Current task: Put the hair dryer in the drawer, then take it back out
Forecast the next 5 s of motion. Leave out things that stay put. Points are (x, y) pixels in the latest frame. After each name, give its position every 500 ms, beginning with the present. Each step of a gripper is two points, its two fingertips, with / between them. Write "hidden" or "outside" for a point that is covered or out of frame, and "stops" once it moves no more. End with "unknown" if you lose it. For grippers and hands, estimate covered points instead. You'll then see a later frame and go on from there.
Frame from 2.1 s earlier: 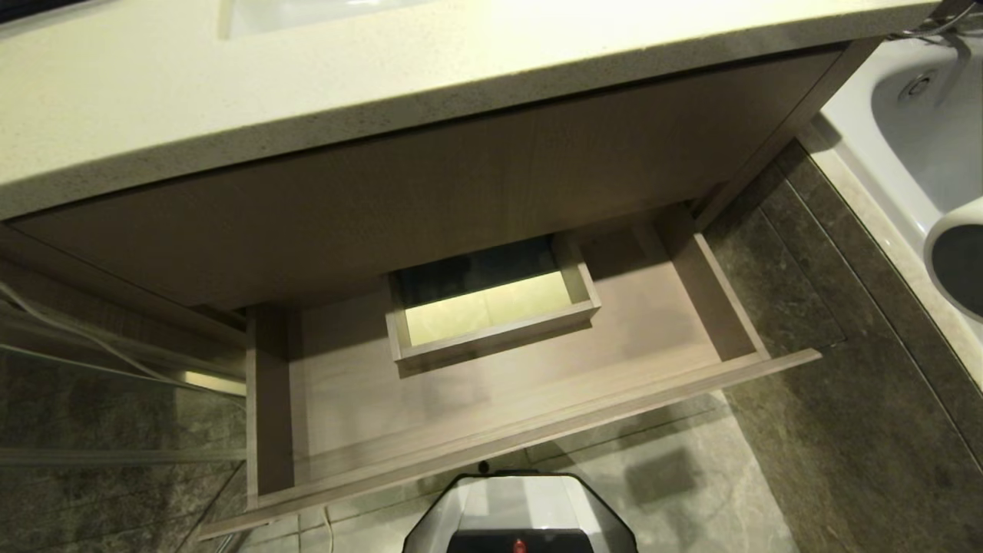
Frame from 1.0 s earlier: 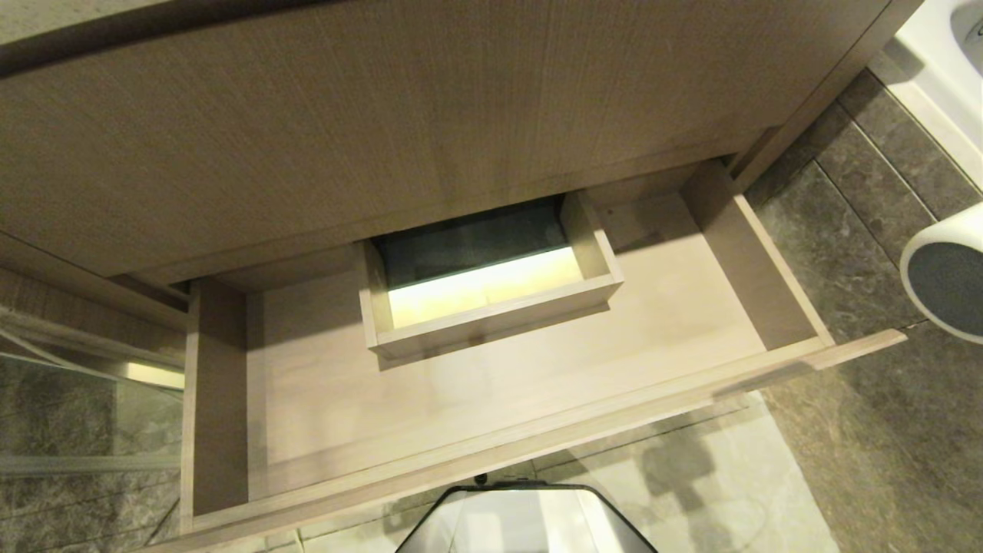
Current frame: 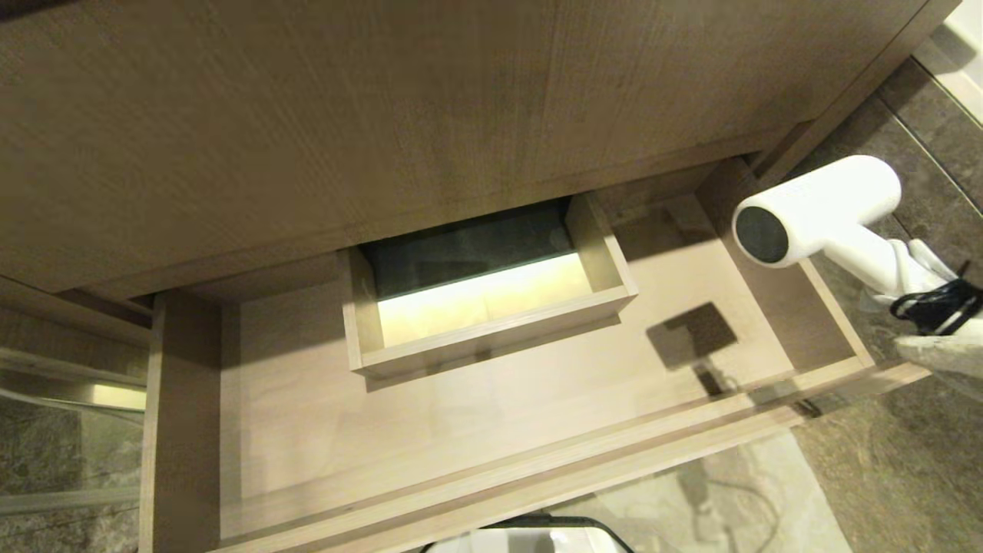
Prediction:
white hair dryer: (848, 237) (754, 244) (693, 233) (678, 233) (676, 243) stops
robot's right gripper: (901, 354)/(931, 332) (780, 309)/(802, 297) (705, 284)/(723, 272) (681, 267)/(702, 252) (675, 275)/(711, 250) (716, 288)/(763, 258) (736, 292)/(789, 257) (764, 295)/(805, 266) (874, 376)/(876, 375) (924, 508)/(926, 507) (862, 462)/(864, 461)

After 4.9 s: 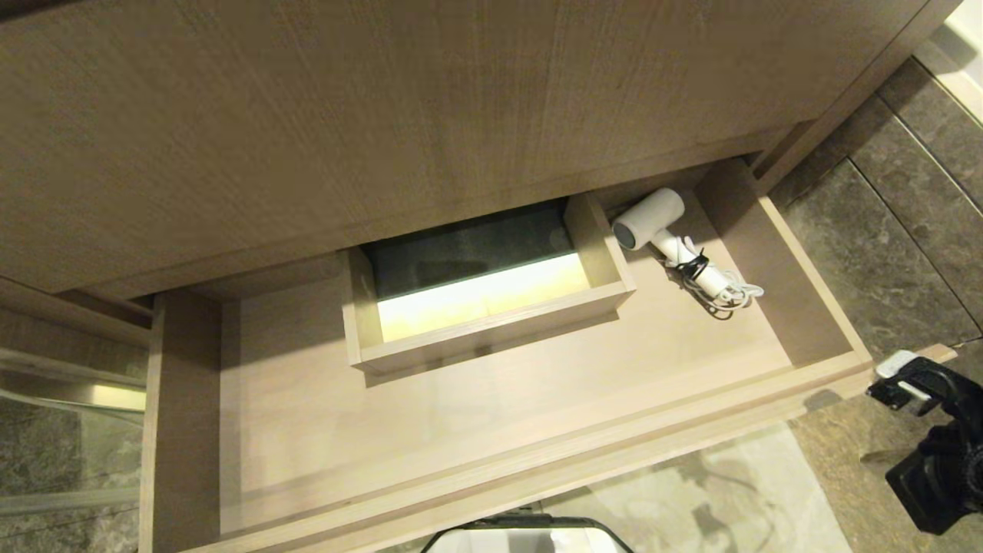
white hair dryer: (676, 246) (663, 223) (651, 201) (637, 177) (624, 155) (621, 151) (625, 158) (628, 163) hidden hidden hidden
wooden drawer: (501, 370) (492, 340) (484, 310) (475, 279) (465, 249) (464, 245) (467, 254) (466, 250) (453, 204) (450, 190) (449, 188)
robot's right gripper: (868, 469)/(870, 468) (838, 417)/(840, 416) (828, 365)/(830, 364) (813, 261)/(815, 261) (837, 323)/(839, 322) (858, 355)/(860, 354) (789, 269)/(791, 269) (766, 242)/(767, 241) (771, 196)/(772, 195) (774, 232)/(776, 231) (830, 283)/(832, 283)

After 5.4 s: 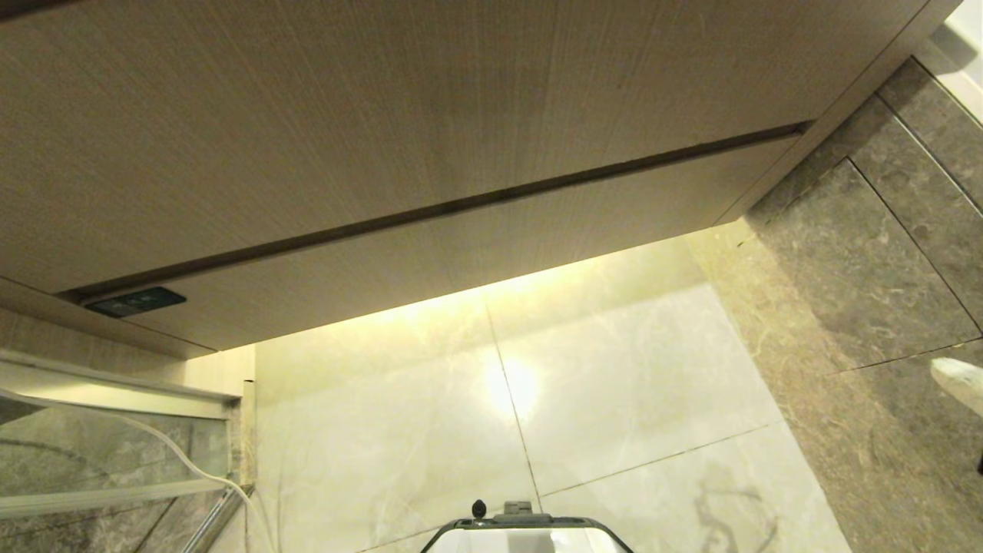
robot's right gripper: (940, 371)/(943, 370) outside outside outside outside outside outside (814, 273)/(831, 250) (670, 278)/(698, 217) (638, 263)/(671, 190) (615, 243)/(652, 166)

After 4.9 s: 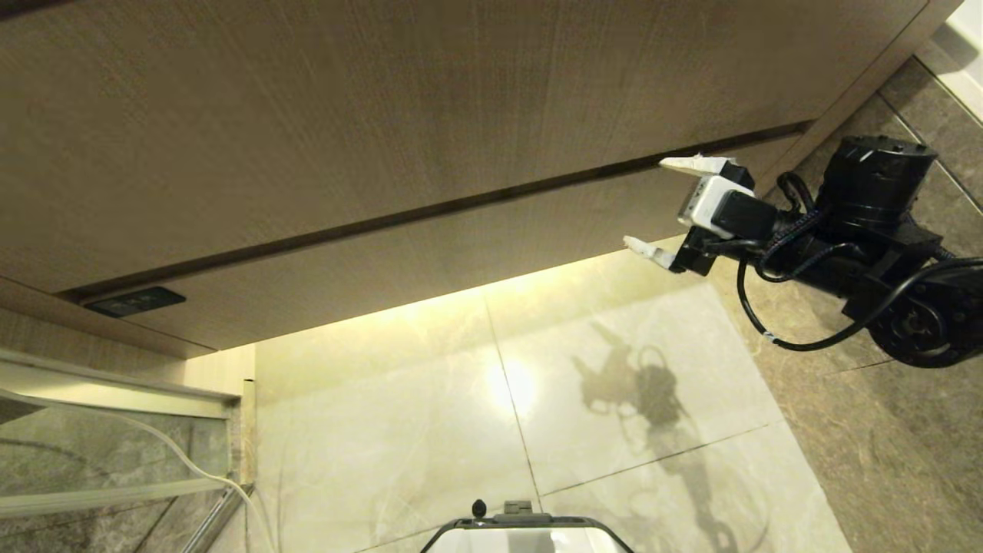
white hair dryer: hidden hidden hidden hidden hidden hidden hidden hidden hidden (624, 155) (634, 174)
wooden drawer: (448, 186) (448, 186) (448, 186) (448, 186) (448, 186) (448, 186) (449, 188) (450, 191) (451, 196) (464, 244) (473, 274)
robot's right gripper: (622, 243)/(659, 165) (603, 243)/(637, 168) (600, 255)/(627, 185) (615, 239)/(639, 163) (607, 239)/(630, 165) (601, 234)/(624, 163) (598, 240)/(619, 173) (614, 266)/(631, 201) (627, 271)/(645, 208) (639, 291)/(655, 227) (677, 350)/(683, 278)

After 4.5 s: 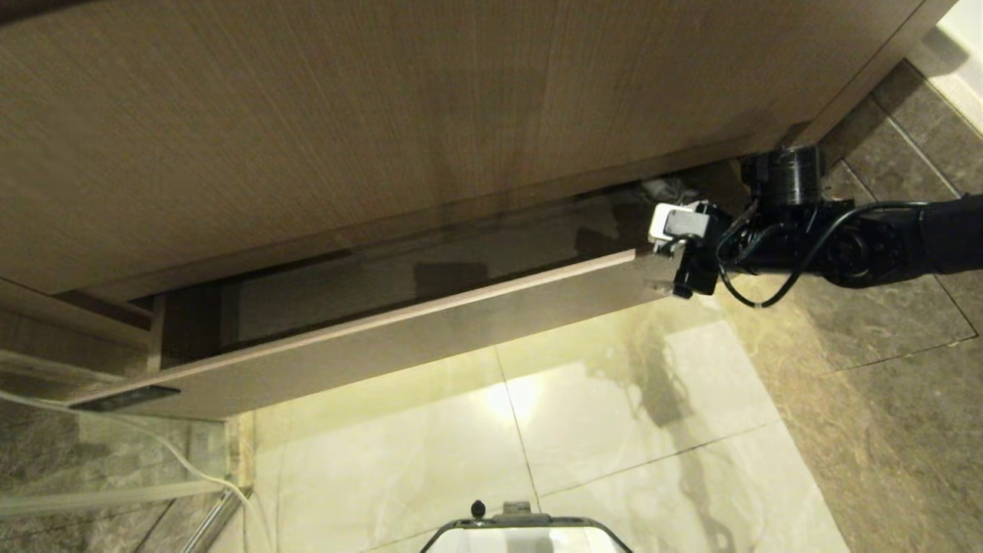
white hair dryer: (624, 155) (635, 175) (657, 213) (656, 211) (652, 206) (661, 219) (671, 237) (679, 252) stops
wooden drawer: (465, 247) (474, 276) (487, 322) (486, 320) (484, 314) (490, 332) (497, 356) (502, 375) stops
robot's right gripper: (639, 292)/(655, 228) (683, 356)/(689, 283) (730, 359)/(748, 279) (811, 390)/(861, 318) (857, 351)/(870, 335) (859, 305)/(860, 303) (822, 249)/(823, 248) (760, 252)/(773, 246) (715, 263)/(753, 246) (681, 279)/(722, 256) (662, 282)/(702, 253)

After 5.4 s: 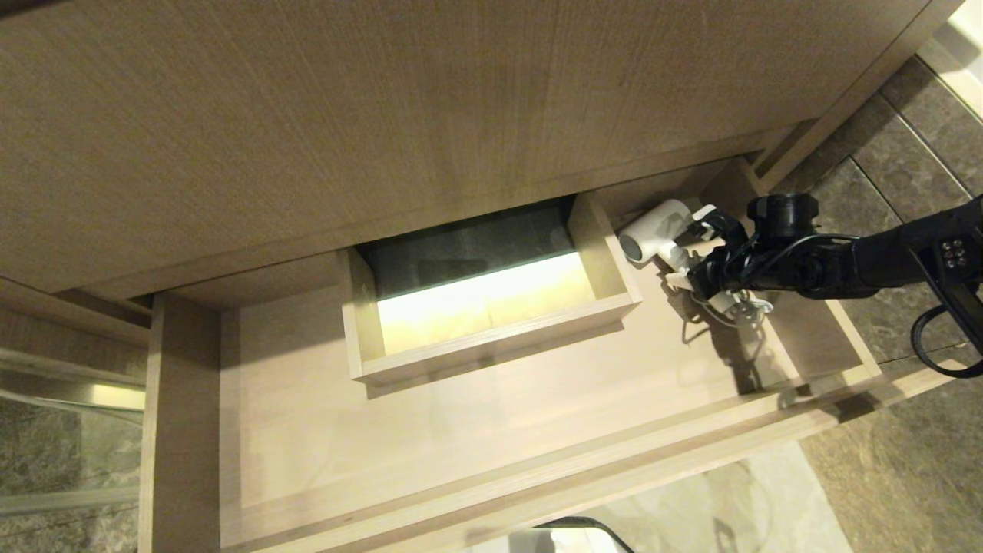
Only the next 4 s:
white hair dryer: (682, 257) (687, 251) (702, 238) (737, 228) (782, 222) (841, 214) (928, 207) (947, 222) (953, 226)
robot's right gripper: (667, 279)/(693, 260) (680, 266)/(698, 253) (697, 250)/(716, 237) (718, 243)/(738, 229) (753, 248)/(775, 232) (845, 253)/(875, 231) outside outside outside

